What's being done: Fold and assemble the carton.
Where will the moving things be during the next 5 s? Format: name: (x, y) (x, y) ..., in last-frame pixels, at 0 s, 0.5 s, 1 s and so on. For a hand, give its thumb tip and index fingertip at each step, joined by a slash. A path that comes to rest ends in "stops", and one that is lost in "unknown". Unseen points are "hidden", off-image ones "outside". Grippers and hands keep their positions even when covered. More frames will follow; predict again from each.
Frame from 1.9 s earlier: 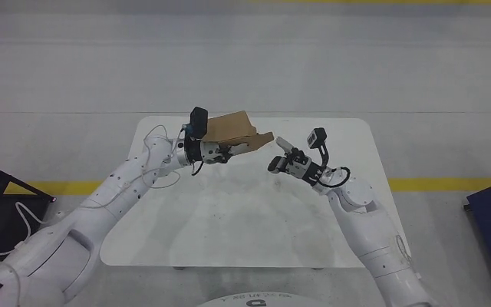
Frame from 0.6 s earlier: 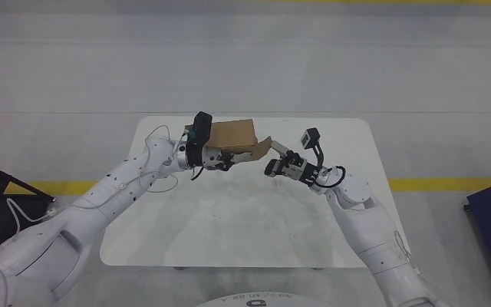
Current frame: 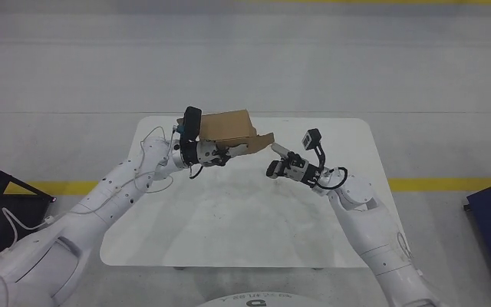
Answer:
brown cardboard carton: (225, 133) (230, 136) (230, 135) (222, 128) (227, 132) (229, 134) (231, 141) (234, 147) (237, 151) (235, 150) (233, 149)
left robot hand: (247, 145)/(236, 130) (252, 150)/(241, 134) (253, 149)/(241, 134) (246, 140)/(234, 127) (250, 144)/(239, 130) (253, 147)/(240, 132) (256, 155)/(244, 139) (258, 164)/(247, 145) (261, 170)/(251, 150) (257, 167)/(249, 149) (254, 166)/(246, 148)
right robot hand: (272, 144)/(272, 176) (268, 148)/(266, 176) (271, 145)/(265, 174) (285, 132)/(273, 167) (266, 147)/(264, 178) (264, 143)/(262, 175) (262, 144)/(261, 176) (260, 146)/(259, 178) (261, 150)/(257, 180) (270, 149)/(269, 180) (278, 144)/(275, 177)

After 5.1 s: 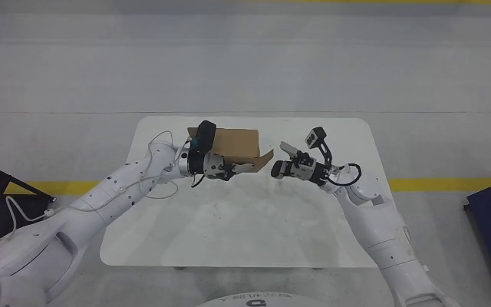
brown cardboard carton: (232, 149) (237, 155) (241, 161) (241, 162) (234, 154) (231, 158) (238, 156) (242, 159) (238, 159) (237, 164) (240, 165)
left robot hand: (253, 166)/(245, 147) (257, 174)/(250, 154) (260, 182)/(254, 160) (262, 184)/(255, 161) (255, 173)/(247, 153) (247, 185)/(238, 159) (260, 194)/(247, 158) (263, 205)/(256, 160) (255, 209)/(254, 162) (251, 214)/(251, 167) (253, 215)/(253, 167)
right robot hand: (280, 144)/(276, 177) (273, 156)/(273, 186) (265, 168)/(270, 196) (264, 172)/(271, 197) (294, 162)/(289, 189) (315, 163)/(301, 190) (312, 164)/(299, 191) (297, 149)/(292, 181) (285, 152)/(286, 180) (259, 177)/(275, 189) (260, 175)/(275, 187)

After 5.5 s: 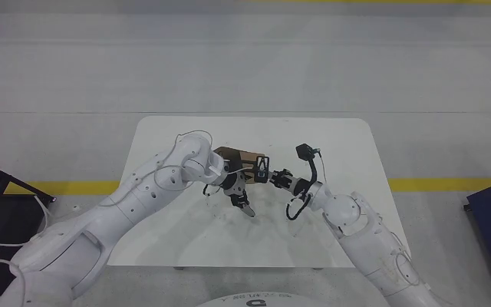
brown cardboard carton: (242, 166) (247, 172) (257, 186) (268, 190) (270, 190) (270, 190) (263, 177) (256, 175) stops
left robot hand: (254, 216)/(255, 168) (255, 217)/(257, 170) (253, 216)/(258, 172) (250, 196)/(249, 150) (254, 200)/(241, 156) (271, 193)/(250, 154) (257, 168)/(236, 136) (249, 154)/(229, 120) (239, 144)/(212, 111) (217, 137)/(183, 107) (217, 137)/(183, 107)
right robot hand: (261, 173)/(275, 184) (258, 175)/(272, 187) (262, 171)/(276, 185) (265, 173)/(280, 186) (282, 165)/(295, 183) (291, 167)/(302, 186) (285, 169)/(298, 187) (272, 170)/(286, 187) (266, 170)/(280, 187) (251, 174)/(266, 190) (250, 170)/(262, 183)

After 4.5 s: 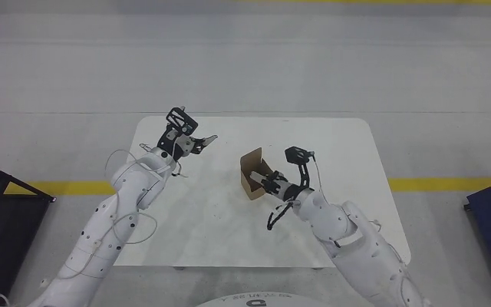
left robot hand: (217, 137)/(183, 107) (217, 137)/(183, 107) (217, 137)/(183, 107) (217, 137)/(183, 107) (217, 137)/(183, 107) (217, 137)/(183, 107) (217, 137)/(183, 107) (217, 137)/(183, 107) (217, 137)/(183, 107) (220, 140)/(188, 109) (232, 157)/(210, 122)

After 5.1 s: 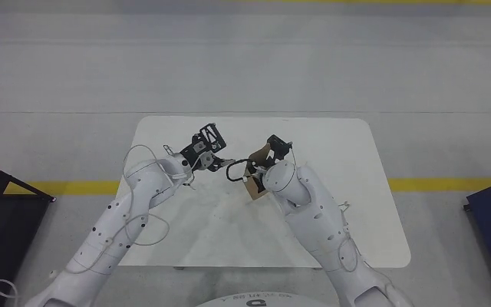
brown cardboard carton: (260, 174) (258, 171) (256, 168) (255, 167) (255, 166) (263, 175) (269, 182) (285, 180) stops
left robot hand: (235, 160)/(214, 124) (240, 175)/(224, 138) (245, 189)/(234, 151) (255, 189)/(244, 153) (251, 176)/(233, 143) (244, 182)/(229, 147) (233, 176)/(218, 139) (232, 168)/(213, 131) (253, 169)/(241, 133) (259, 170)/(248, 134) (259, 170)/(248, 134)
right robot hand: (252, 173)/(263, 183) (251, 169)/(262, 180) (251, 164)/(260, 176) (251, 163)/(260, 175) (251, 167)/(260, 177) (253, 178)/(262, 186) (256, 181)/(265, 193) (273, 184)/(283, 189) (293, 193)/(298, 200) (310, 179)/(313, 188) (298, 176)/(302, 185)

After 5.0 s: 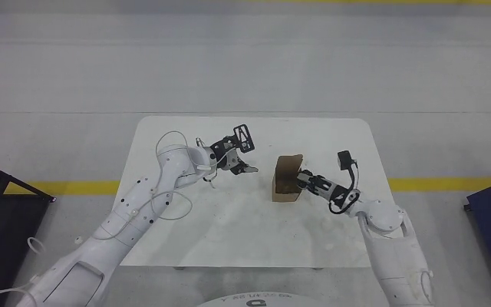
brown cardboard carton: (288, 180) (287, 179) (285, 178) (285, 178) (287, 177) (287, 176) (287, 176) (281, 175) (270, 175) (263, 174) (259, 173)
left robot hand: (259, 170)/(248, 134) (259, 170)/(248, 134) (259, 170)/(248, 134) (259, 170)/(248, 134) (259, 170)/(248, 134) (259, 170)/(248, 134) (258, 171)/(247, 135) (256, 175)/(249, 140) (255, 178)/(249, 142) stops
right robot hand: (298, 176)/(302, 185) (285, 178)/(291, 189) (294, 177)/(298, 187) (292, 173)/(297, 183) (287, 175)/(292, 186) (284, 175)/(290, 186) (297, 178)/(302, 188) (294, 177)/(300, 190) (279, 177)/(288, 192) (273, 177)/(283, 193) (270, 179)/(280, 195)

